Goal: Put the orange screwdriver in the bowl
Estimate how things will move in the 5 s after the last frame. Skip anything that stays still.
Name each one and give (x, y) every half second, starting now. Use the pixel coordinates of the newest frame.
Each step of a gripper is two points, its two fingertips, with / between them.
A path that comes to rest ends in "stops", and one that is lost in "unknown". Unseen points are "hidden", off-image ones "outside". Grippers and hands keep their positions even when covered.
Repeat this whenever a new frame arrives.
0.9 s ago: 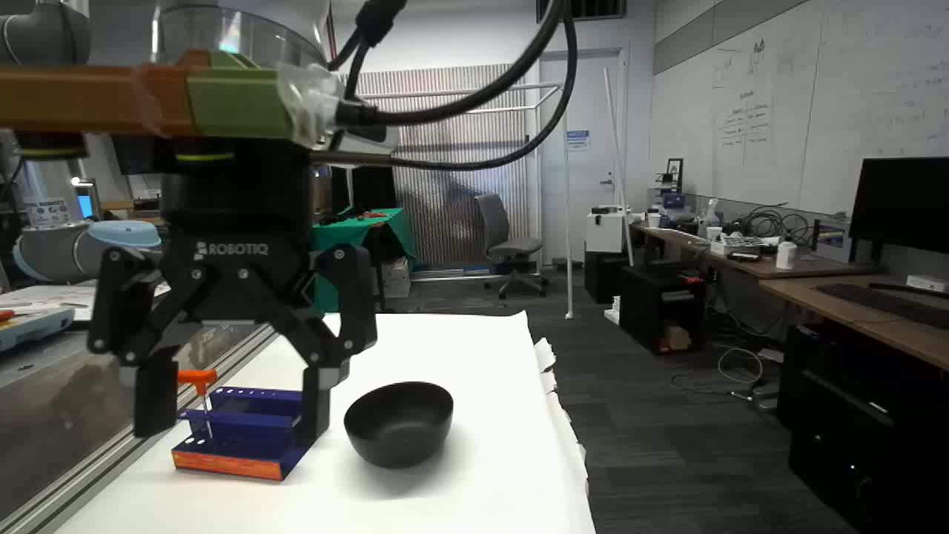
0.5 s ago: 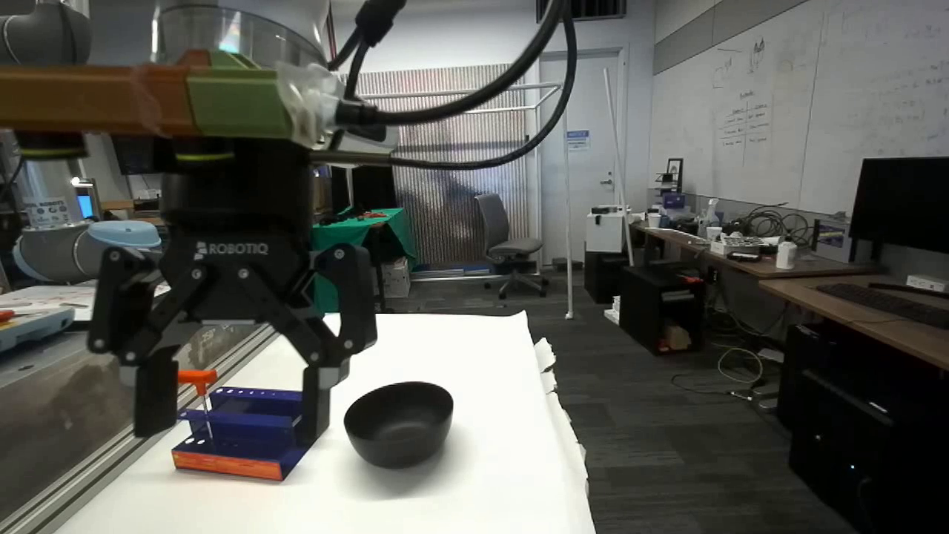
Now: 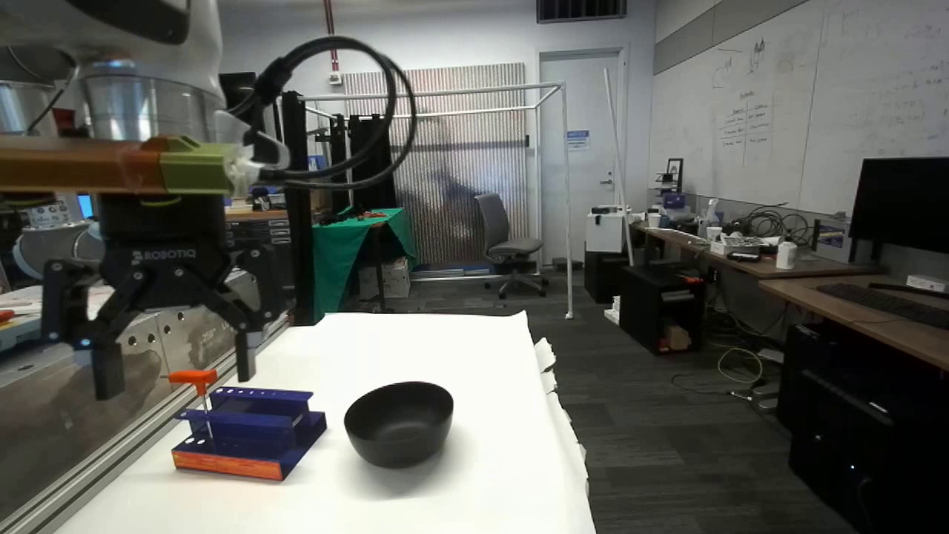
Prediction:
orange T-handle screwdriver: (200, 398) (200, 398) (200, 398) (200, 398) (202, 398) (200, 390) (178, 322) (255, 349) (332, 376) (371, 407) (370, 423)
gripper: (247, 381)/(120, 398) (224, 371)/(130, 394) (235, 361)/(161, 383) (232, 371)/(165, 397) (217, 386)/(185, 399) (211, 377)/(196, 383) (187, 311)/(172, 315) (239, 286)/(225, 292) (351, 357)/(340, 363) (370, 387)/(358, 394) (366, 376)/(330, 393)

